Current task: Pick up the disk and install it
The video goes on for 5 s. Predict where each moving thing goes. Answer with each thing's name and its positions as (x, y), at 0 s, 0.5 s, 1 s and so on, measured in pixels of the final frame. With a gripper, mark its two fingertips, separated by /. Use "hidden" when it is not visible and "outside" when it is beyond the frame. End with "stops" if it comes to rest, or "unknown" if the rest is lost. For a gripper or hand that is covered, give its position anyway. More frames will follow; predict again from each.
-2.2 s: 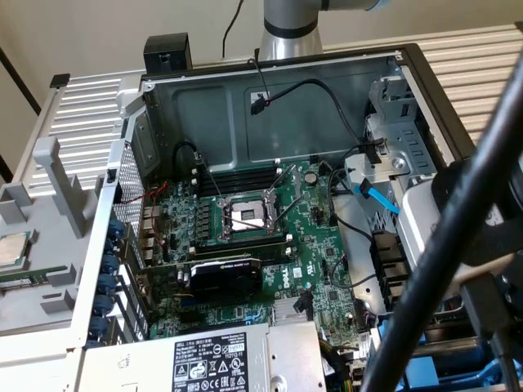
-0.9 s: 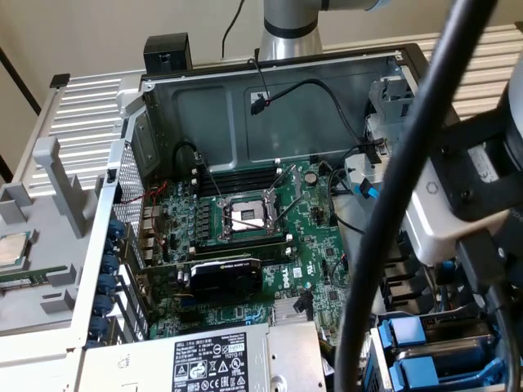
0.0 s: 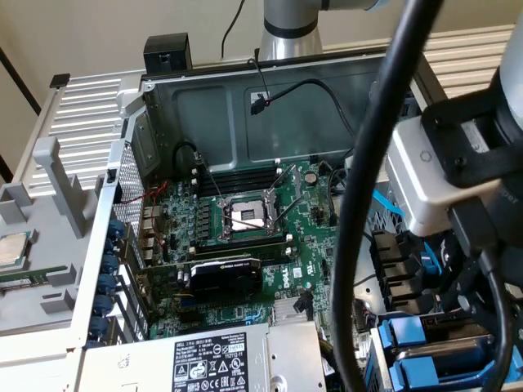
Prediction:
black robot gripper: (443, 312)/(458, 322) (438, 314)/(452, 324) (435, 316)/(448, 326) (433, 318)/(446, 329) (432, 320)/(444, 331) (433, 320)/(446, 330) (436, 317)/(448, 327) (439, 315)/(451, 324) (441, 311)/(453, 321) (444, 307)/(456, 317) (447, 303)/(459, 313)

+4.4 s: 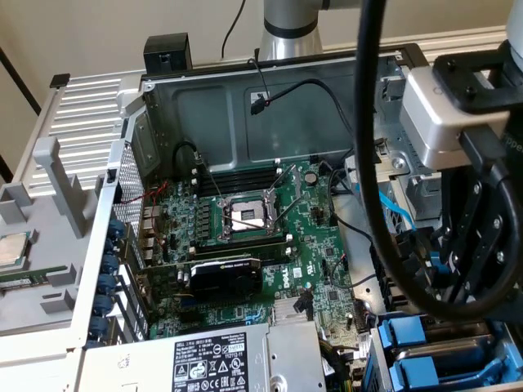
black robot gripper: (443, 308)/(455, 318) (446, 304)/(459, 314) (448, 302)/(460, 312) (447, 304)/(459, 313) (445, 305)/(457, 315) (444, 307)/(455, 317) (440, 309)/(452, 319) (438, 313)/(450, 323) (439, 316)/(450, 326) stops

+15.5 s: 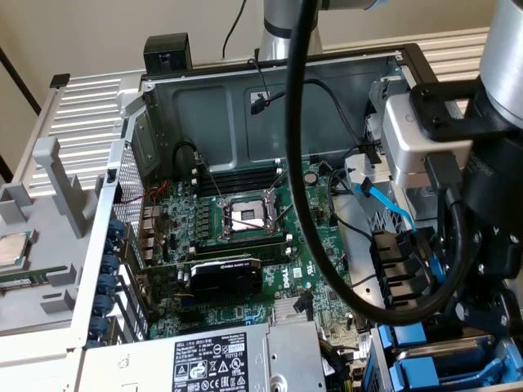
black robot gripper: (434, 322)/(445, 332) (434, 323)/(446, 332) (435, 323)/(447, 333) (440, 312)/(452, 322) (446, 300)/(457, 310) (449, 291)/(460, 301) (452, 282)/(463, 291) (454, 273)/(466, 282) (456, 267)/(467, 276) stops

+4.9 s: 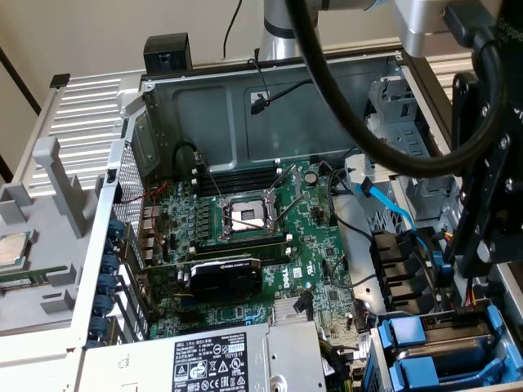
black robot gripper: (454, 265)/(466, 274) (454, 264)/(465, 273) (449, 261)/(460, 270) (441, 256)/(453, 265) (434, 257)/(445, 267) (428, 257)/(439, 267) (423, 255)/(435, 265) (422, 259)/(433, 269) (421, 265)/(432, 273) (420, 270)/(432, 278) (419, 276)/(431, 283)

